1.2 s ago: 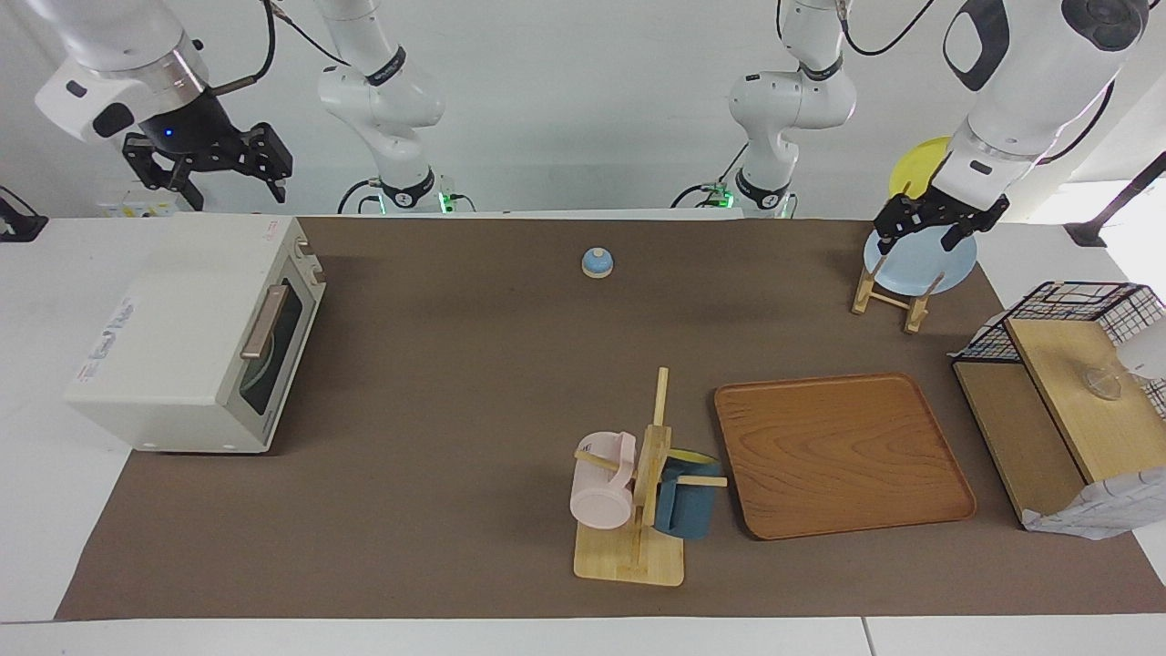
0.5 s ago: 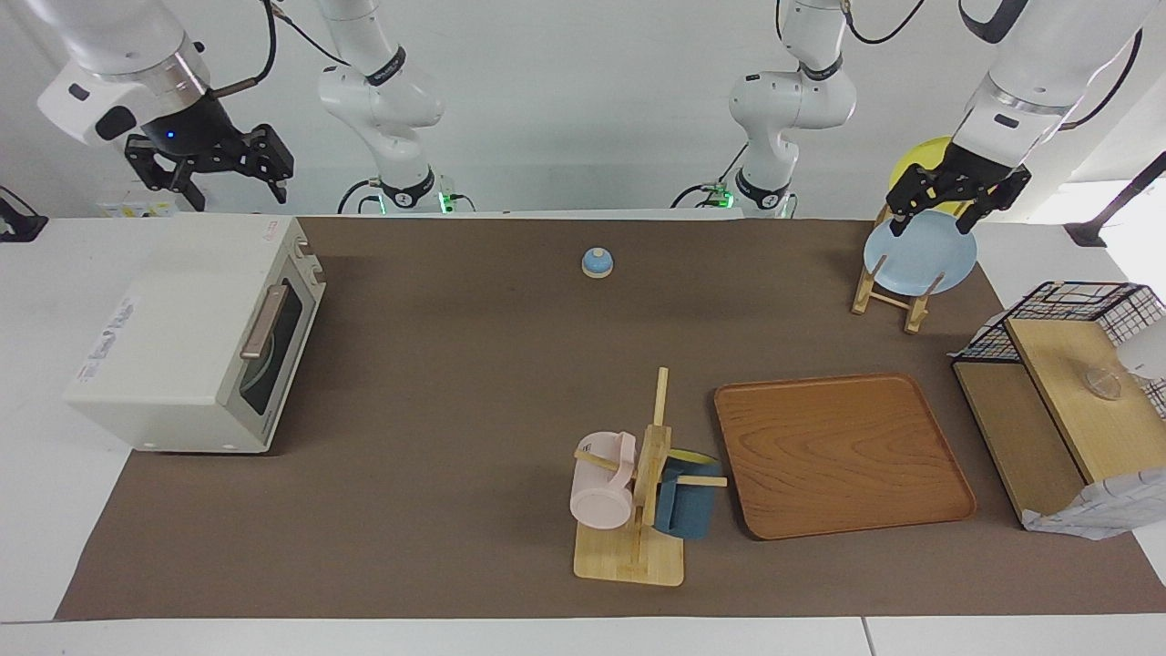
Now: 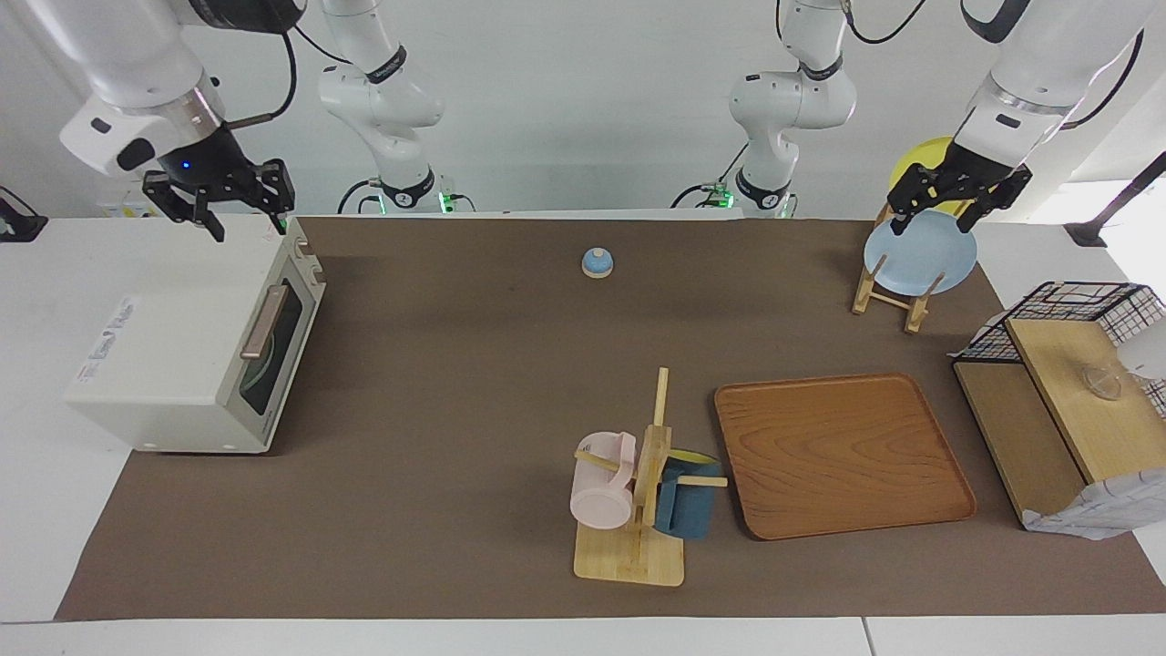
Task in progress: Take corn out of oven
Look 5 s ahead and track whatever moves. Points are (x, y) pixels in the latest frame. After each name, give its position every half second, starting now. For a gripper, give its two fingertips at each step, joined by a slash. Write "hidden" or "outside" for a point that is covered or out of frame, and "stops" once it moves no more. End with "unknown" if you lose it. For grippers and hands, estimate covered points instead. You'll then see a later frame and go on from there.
oven door: (275, 346) (275, 346) (275, 346) (276, 346) (303, 354) (329, 365) (335, 374) stops
green plate: hidden hidden hidden hidden (246, 355) (263, 358) (277, 361) (277, 361) (281, 363) (334, 368) (514, 349)
yellow corn cob: hidden hidden hidden hidden (236, 352) (254, 352) (268, 355) (268, 355) (275, 357) (337, 361) (499, 346)
robot's right gripper: (218, 232)/(280, 226) (275, 294)/(276, 294) (262, 312)/(262, 312) (261, 319)/(262, 319) (330, 339)/(331, 338) (384, 388)/(385, 388) (389, 393)/(411, 391) (306, 354)/(345, 357) (314, 365)/(337, 366) (376, 349)/(378, 349) (567, 339)/(568, 339)

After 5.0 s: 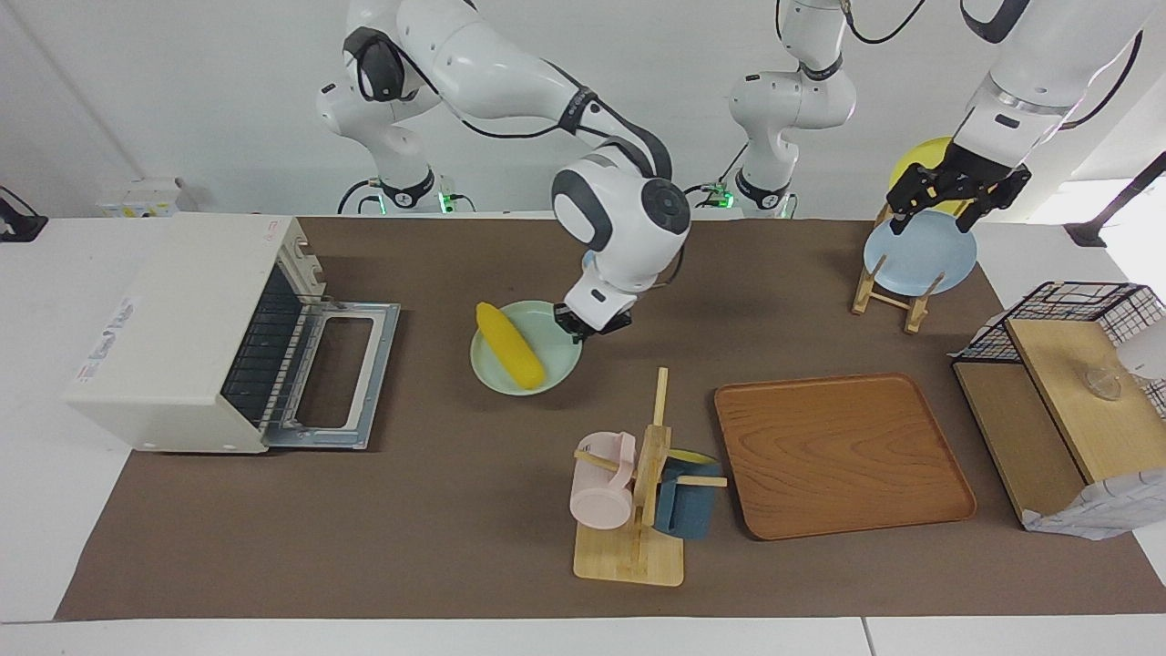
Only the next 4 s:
oven door: (335, 374) (335, 374) (335, 374) (335, 374) (335, 374) (320, 361) (285, 349) (275, 346) (275, 346)
green plate: (527, 348) (609, 359) stops
yellow corn cob: (510, 344) (599, 357) (599, 357) (599, 357) (599, 357) (605, 360) (685, 390) (808, 428) (834, 446)
robot's left gripper: (901, 229)/(963, 226) (901, 229)/(963, 226) (900, 233)/(960, 229) (678, 316)/(729, 309) (601, 362)/(647, 353) (591, 377)/(628, 366) (649, 398)/(677, 389) (817, 445)/(849, 444) (859, 433)/(916, 430)
robot's right gripper: (577, 341)/(578, 341) (649, 352)/(658, 353) (521, 373)/(570, 374) (428, 380)/(443, 379) (392, 387)/(393, 387) (368, 369)/(368, 369) (281, 335)/(283, 335) (260, 319)/(299, 310) (214, 226)/(284, 217)

